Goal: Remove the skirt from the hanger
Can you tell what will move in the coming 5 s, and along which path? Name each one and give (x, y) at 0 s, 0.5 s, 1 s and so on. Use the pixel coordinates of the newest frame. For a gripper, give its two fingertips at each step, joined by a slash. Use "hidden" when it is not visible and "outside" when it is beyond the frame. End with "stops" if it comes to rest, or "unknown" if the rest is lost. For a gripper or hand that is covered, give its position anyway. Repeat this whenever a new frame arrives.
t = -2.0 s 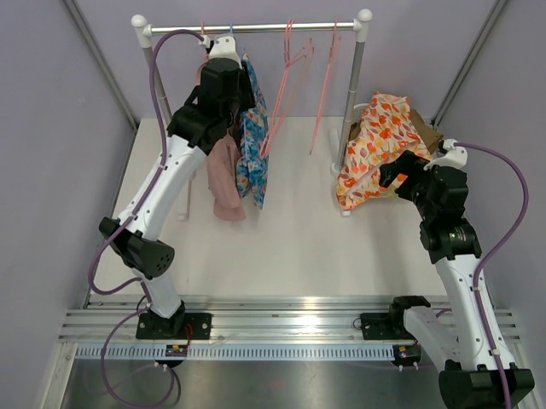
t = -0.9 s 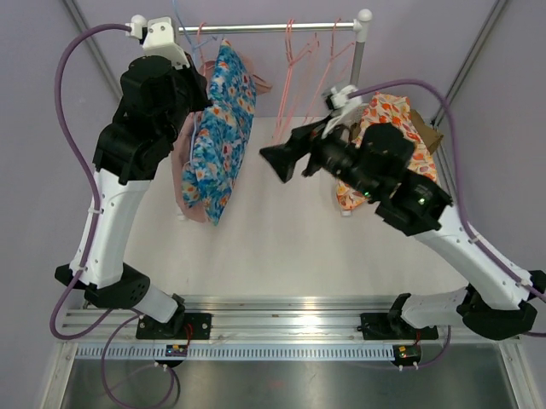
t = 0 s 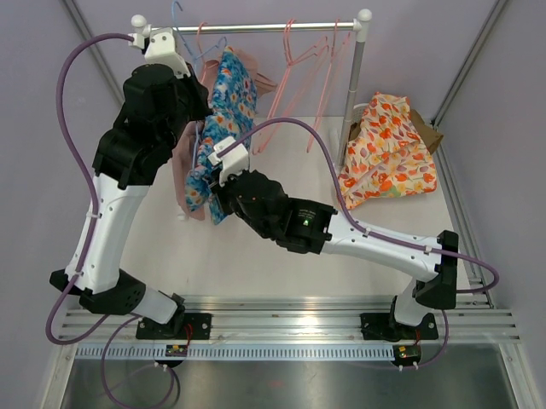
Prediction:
blue floral skirt: (221, 136) (234, 155) (340, 240) (379, 180) (407, 125) (397, 121) (385, 129) stops
blue wire hanger: (203, 82) (194, 79) (181, 85) (203, 117) (207, 120) (213, 113) (240, 90) (255, 86) (259, 90) (263, 90) (264, 89)
robot's left gripper: (205, 89)/(205, 89) (189, 82)/(189, 82) (175, 85)/(175, 85) (201, 115)/(201, 115) (205, 120)/(205, 120) (213, 115)/(213, 115) (241, 77)/(241, 77) (257, 91)/(266, 92) (187, 78)/(229, 77) (176, 89)/(211, 87) (211, 94)/(215, 94)
robot's right gripper: (212, 181)/(212, 181) (277, 208)/(277, 208) (342, 199)/(342, 199) (406, 127)/(406, 127) (444, 43)/(444, 43) (409, 51)/(432, 57) (381, 139)/(410, 151) (383, 157)/(412, 170) (385, 166)/(414, 179) (385, 174)/(414, 186) (384, 175)/(413, 187)

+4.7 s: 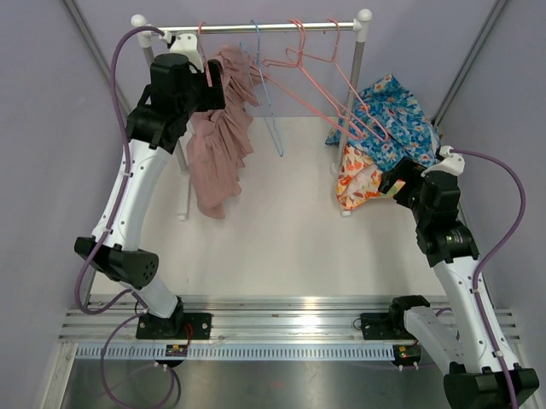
pink ruffled skirt: (219, 131) (217, 133) (209, 132) (215, 136) (216, 140) (215, 140) (215, 145) (228, 225) (246, 239) (266, 245) (332, 212)
pink wire hanger: (208, 89) (204, 84) (194, 73) (200, 75) (205, 79) (198, 75) (193, 78) (173, 165) (196, 114) (210, 68) (220, 76)
robot's left gripper: (194, 92)/(221, 91) (212, 92)/(212, 92) (198, 80)/(198, 80) (209, 84)/(209, 84) (210, 84)/(210, 84) (203, 81)/(203, 81) (200, 84)/(200, 84) (184, 160)/(184, 160) (195, 123)/(195, 123) (212, 61)/(212, 61) (227, 94)/(228, 94)
robot's right gripper: (384, 174)/(413, 187) (384, 175)/(413, 187) (344, 122)/(374, 119) (179, 169)/(218, 148) (194, 173)/(200, 170) (195, 197)/(195, 197) (210, 228)/(210, 228) (214, 172)/(214, 172) (276, 224)/(276, 224) (306, 217)/(306, 217) (346, 170)/(346, 170)

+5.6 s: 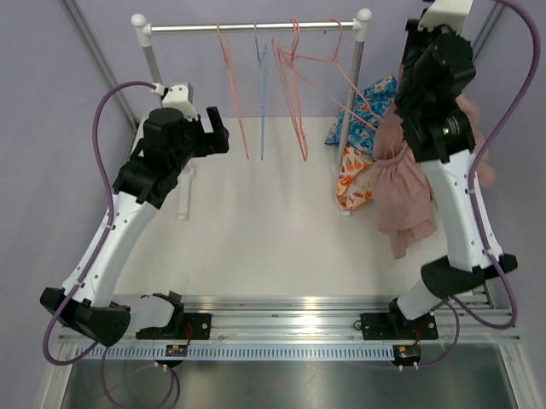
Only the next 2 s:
pink ruffled skirt: (418, 166) (376, 143) (369, 157) stops
robot's left gripper: (194, 134)/(227, 132) (193, 169)/(224, 167) (194, 176)/(225, 175) (170, 201)/(203, 198) (163, 217)/(194, 214)
robot's right gripper: (435, 26)/(435, 26) (408, 22)/(408, 22) (388, 116)/(421, 123) (393, 166)/(425, 171) (383, 213)/(411, 214)

